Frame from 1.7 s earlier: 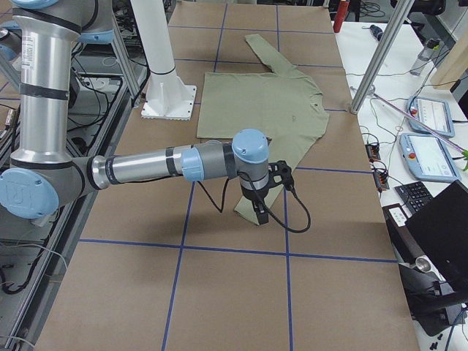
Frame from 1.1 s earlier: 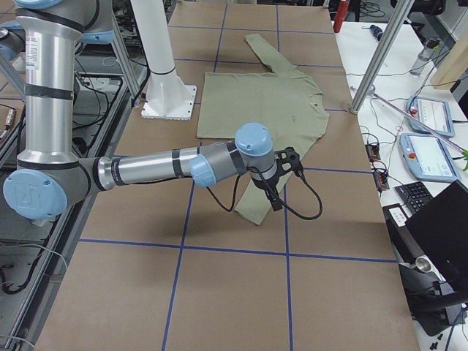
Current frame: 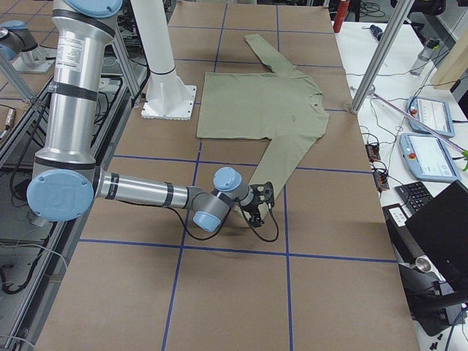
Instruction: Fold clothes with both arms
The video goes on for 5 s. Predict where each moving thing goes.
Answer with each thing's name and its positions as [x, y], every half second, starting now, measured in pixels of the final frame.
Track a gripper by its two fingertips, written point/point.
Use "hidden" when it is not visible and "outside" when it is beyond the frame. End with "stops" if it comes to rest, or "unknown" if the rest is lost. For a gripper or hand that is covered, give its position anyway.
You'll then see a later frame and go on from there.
robot's right gripper: [261, 204]/[263, 222] [258, 208]/[260, 224] [257, 211]/[258, 226] [258, 214]/[259, 223] [259, 218]/[259, 218] [262, 215]/[262, 222] stops

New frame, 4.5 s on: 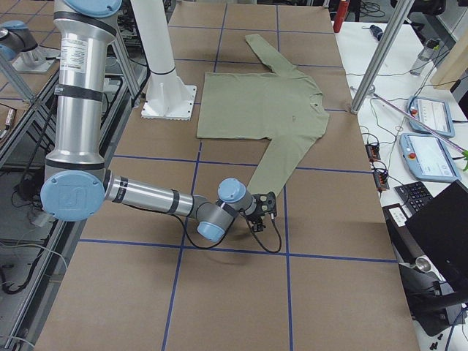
olive green long-sleeve shirt: [265, 114] [265, 114] [265, 114] [265, 114] [265, 114] [265, 114] [265, 113] [265, 111] [265, 109] [265, 107] [264, 104]
robot's right gripper: [263, 216]/[264, 227] [263, 216]/[263, 227] [262, 216]/[263, 225] [261, 216]/[261, 225] [260, 218]/[261, 224] [260, 219]/[260, 224] [260, 221]/[260, 221] [265, 201]/[265, 201] [276, 155]/[276, 155] [293, 101]/[293, 101] [299, 61]/[299, 61]

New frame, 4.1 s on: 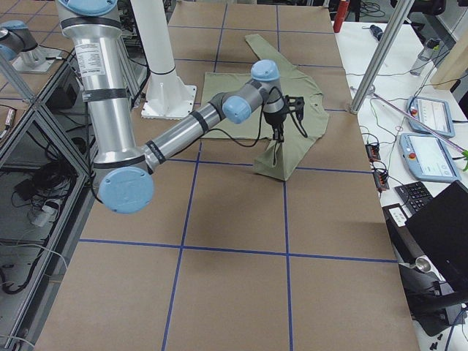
robot's left gripper: outside outside outside outside outside outside outside outside [264, 6]/[260, 10] [259, 20]/[257, 22] [258, 30]/[257, 32]
robot's right gripper: [281, 142]/[281, 142] [296, 90]/[296, 90] [297, 56]/[297, 56] [281, 56]/[281, 56] [277, 54]/[277, 54] [282, 49]/[281, 51] [291, 38]/[287, 48] [304, 48]/[302, 58] [305, 81]/[309, 94] [296, 97]/[303, 113] [294, 101]/[301, 116]

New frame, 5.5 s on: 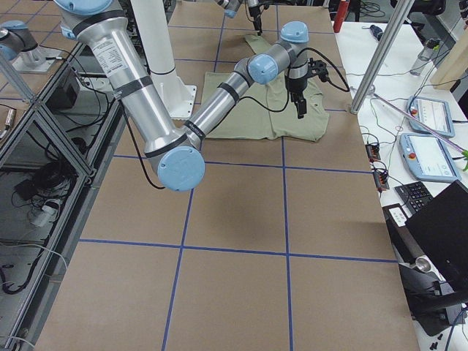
robot's left gripper: [261, 35]/[259, 37] [258, 34]/[256, 36] [258, 34]/[256, 36] [258, 35]/[256, 37] [257, 35]/[256, 37] [256, 36]/[256, 37] [256, 36]/[256, 36] [260, 34]/[260, 34] [272, 31]/[272, 31] [284, 51]/[284, 51] [287, 91]/[287, 91]
robot's right gripper: [294, 103]/[300, 118] [292, 104]/[299, 119] [292, 104]/[299, 120] [292, 105]/[299, 121] [292, 106]/[298, 121] [292, 107]/[298, 122] [292, 106]/[298, 122] [291, 106]/[297, 122] [290, 107]/[296, 123] stops

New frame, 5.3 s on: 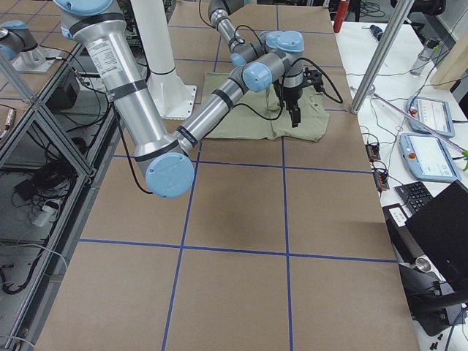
robot's left gripper: [282, 107]/[282, 107] [274, 119]/[276, 121] [274, 110]/[280, 117] [269, 83]/[270, 90] [251, 58]/[250, 62] [229, 66]/[231, 68] [213, 71]/[216, 72] [207, 71]/[210, 73] stops
robot's right gripper: [289, 111]/[295, 126] [289, 111]/[295, 127] [288, 108]/[293, 124] [276, 99]/[277, 114] [247, 97]/[244, 113] [224, 104]/[218, 120] [216, 103]/[209, 119] stops

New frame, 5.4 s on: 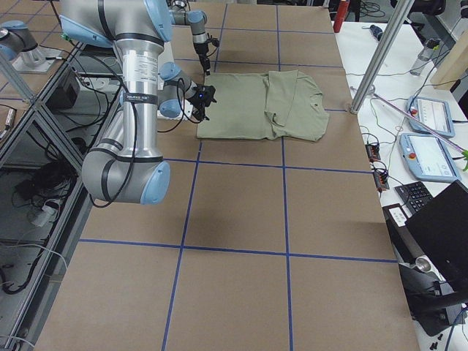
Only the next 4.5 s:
robot's left gripper: [206, 74]/[208, 76] [206, 76]/[208, 77] [207, 75]/[208, 76] [207, 72]/[207, 72] [206, 70]/[207, 71] [206, 71]/[206, 71] [206, 71]/[206, 71] [206, 71]/[206, 71] [206, 71]/[207, 71] [204, 66]/[204, 66]
robot's right gripper: [215, 103]/[209, 120] [215, 104]/[209, 120] [215, 104]/[208, 120] [212, 117]/[204, 129] [209, 123]/[201, 136] [207, 126]/[199, 139] [206, 129]/[199, 140] [205, 130]/[199, 140] [203, 132]/[200, 136] [203, 126]/[202, 127]

